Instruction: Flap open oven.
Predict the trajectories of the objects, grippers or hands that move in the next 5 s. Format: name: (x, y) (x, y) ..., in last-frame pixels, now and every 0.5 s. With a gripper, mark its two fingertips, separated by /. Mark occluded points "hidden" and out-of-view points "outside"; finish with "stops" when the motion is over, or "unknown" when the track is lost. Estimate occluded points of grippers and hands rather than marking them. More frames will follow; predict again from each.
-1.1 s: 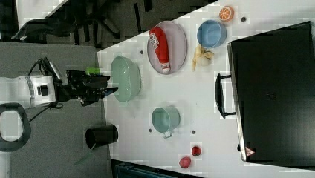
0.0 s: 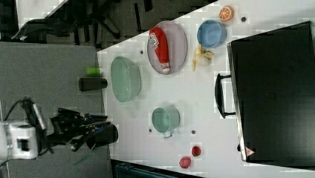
oven door with black handle: (231, 97) (231, 97) (231, 97) (231, 97) (231, 97) (231, 97) (230, 96) (227, 95) (224, 94) stops
robot gripper: (108, 117)/(111, 123) (132, 119)/(136, 125) (157, 118)/(160, 122) (183, 109)/(185, 113) (210, 101)/(209, 104) (228, 96)/(225, 98) (229, 97)/(227, 99) (224, 98)/(222, 100) (217, 99)/(215, 100) (214, 99)/(212, 100) (205, 96)/(204, 97)

